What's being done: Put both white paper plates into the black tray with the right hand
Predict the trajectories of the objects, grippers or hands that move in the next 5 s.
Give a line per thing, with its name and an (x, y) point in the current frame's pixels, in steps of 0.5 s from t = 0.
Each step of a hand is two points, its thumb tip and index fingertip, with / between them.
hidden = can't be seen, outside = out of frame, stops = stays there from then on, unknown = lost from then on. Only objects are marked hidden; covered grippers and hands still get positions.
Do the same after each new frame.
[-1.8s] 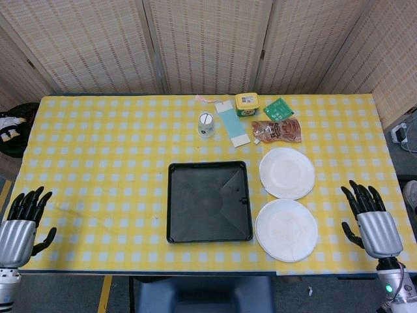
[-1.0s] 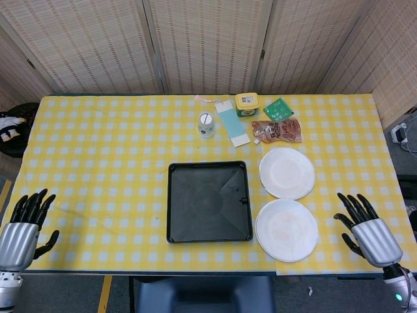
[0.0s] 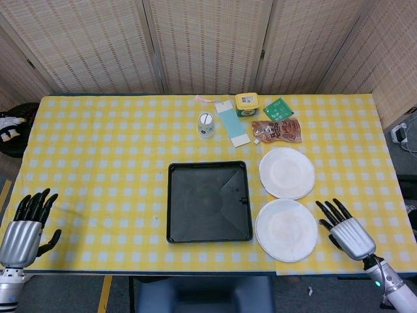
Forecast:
white paper plate: (287, 230) (287, 230) (287, 230) (283, 229) (283, 228) (281, 225) (267, 215) (232, 205) (212, 198) (206, 197) (207, 201)
left robot hand: (59, 230)/(57, 194) (57, 229)/(54, 194) (57, 229)/(53, 193) (55, 229)/(51, 193) (55, 229)/(51, 193) (54, 229)/(50, 193) (51, 229)/(46, 192) (49, 227)/(43, 191) stops
right robot hand: (330, 235)/(320, 222) (321, 235)/(310, 222) (315, 235)/(304, 221) (309, 235)/(299, 223) (310, 234)/(302, 223) (309, 231)/(304, 221) (295, 218)/(291, 209) (255, 203)/(250, 196) (231, 195)/(226, 189) (227, 194)/(217, 185) (232, 200)/(211, 184)

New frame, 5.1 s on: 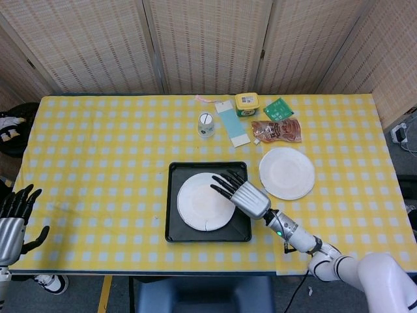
white paper plate: (287, 173) (287, 173) (287, 173) (287, 173) (287, 173) (286, 172) (286, 172) (285, 170) (285, 170) (281, 178) (234, 180)
right robot hand: (235, 203)/(211, 186) (252, 208)/(230, 179) (298, 204)/(285, 179) (308, 207)/(300, 187) (306, 202)/(302, 188) (301, 196)/(298, 187) (302, 197)/(298, 188) (298, 193)/(295, 186) (298, 191)/(296, 185) (298, 185)/(296, 179) (254, 188)/(250, 181)

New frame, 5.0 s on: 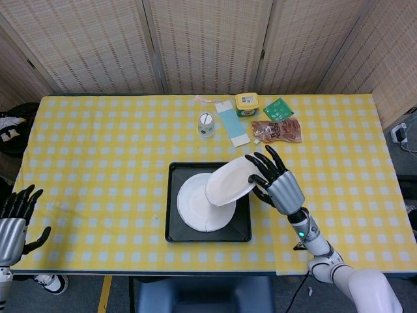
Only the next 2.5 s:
white paper plate: (234, 180) (209, 185) (202, 188) (206, 193) (207, 199) (207, 199)
right robot hand: (254, 188)/(250, 181) (226, 189)/(222, 184) (222, 195)/(212, 184) (229, 204)/(210, 181) (235, 212)/(215, 193) (250, 218)/(231, 186)

